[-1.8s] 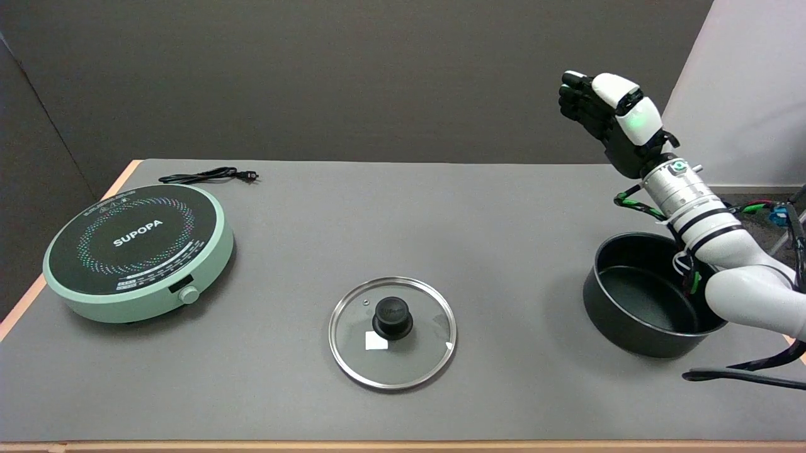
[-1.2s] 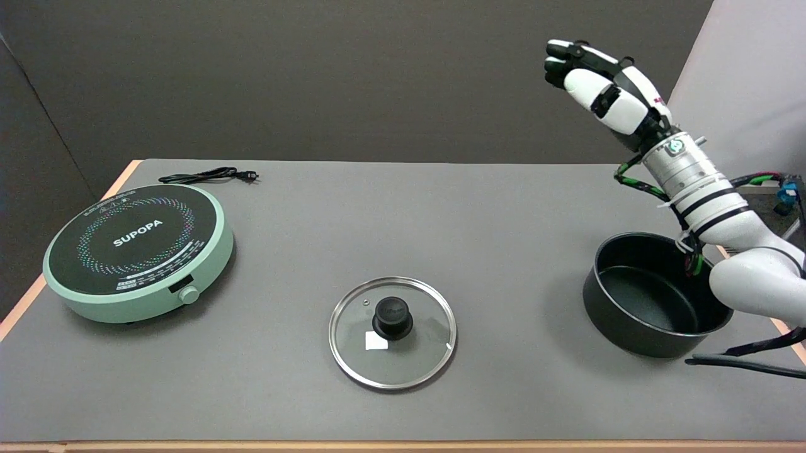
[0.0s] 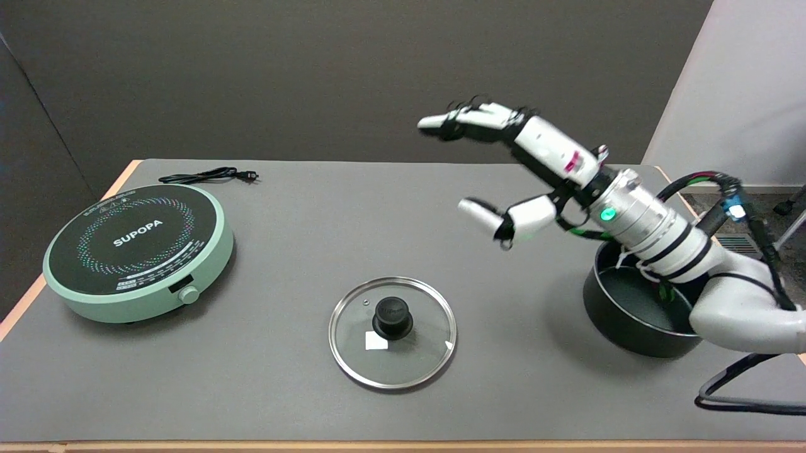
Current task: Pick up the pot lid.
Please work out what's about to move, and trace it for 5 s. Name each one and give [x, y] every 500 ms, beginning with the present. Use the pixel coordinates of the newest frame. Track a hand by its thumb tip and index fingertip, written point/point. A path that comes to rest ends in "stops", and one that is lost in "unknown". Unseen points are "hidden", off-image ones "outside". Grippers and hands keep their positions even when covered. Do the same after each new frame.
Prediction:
five-fingered robot hand: [461, 203]/[421, 126] [426, 258]/[381, 188] [390, 313]/[342, 249] [370, 355]/[314, 295] [371, 374]/[306, 318] [381, 368]/[315, 319] [392, 351]/[330, 307] [399, 345]/[342, 306] [407, 338]/[354, 305] [407, 336]/[356, 307] [403, 332]/[364, 308]

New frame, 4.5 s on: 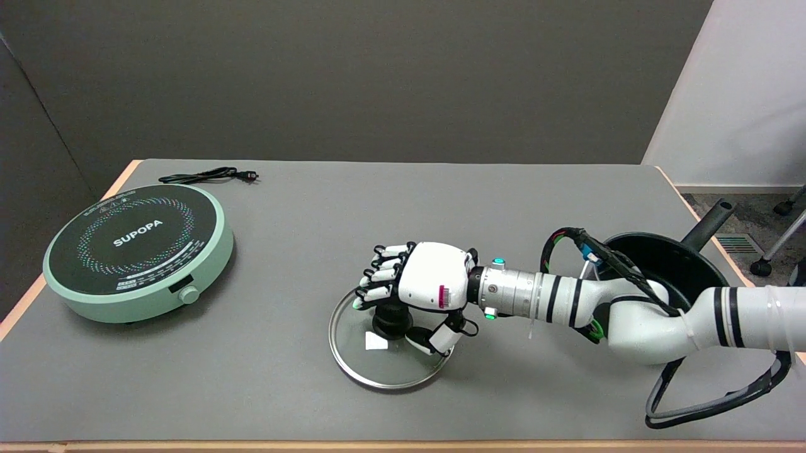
glass pot lid: [393, 333] [393, 333] [393, 333] [394, 331] [396, 333] [399, 341] [403, 350] stops
five-fingered robot hand: [407, 336]/[356, 307] [403, 332]/[364, 308] [402, 327]/[369, 308] [406, 323]/[375, 304] [410, 321]/[374, 302] [414, 322]/[363, 301] [418, 322]/[353, 299] [429, 321]/[368, 288] [445, 322]/[385, 281] [448, 332]/[388, 283] [440, 349]/[375, 299]

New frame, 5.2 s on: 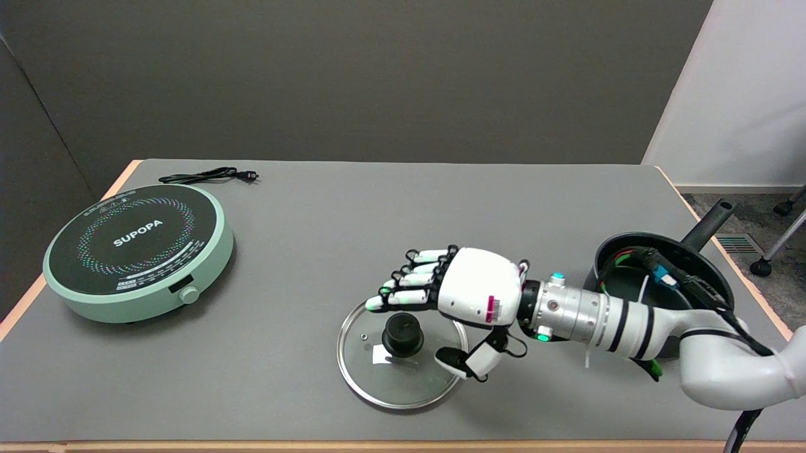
glass pot lid: [403, 350] [403, 350] [403, 350] [403, 350] [401, 347] [401, 347] [401, 348] [403, 349] [404, 349] [402, 340] [397, 324]
five-fingered robot hand: [436, 357]/[368, 308] [422, 372]/[355, 325] [413, 365]/[349, 331] [413, 352]/[354, 327] [412, 341]/[359, 326] [412, 341]/[366, 330] [412, 341]/[369, 331] [412, 342]/[370, 332] [413, 342]/[370, 333] [414, 331]/[372, 321] [416, 312]/[374, 301]

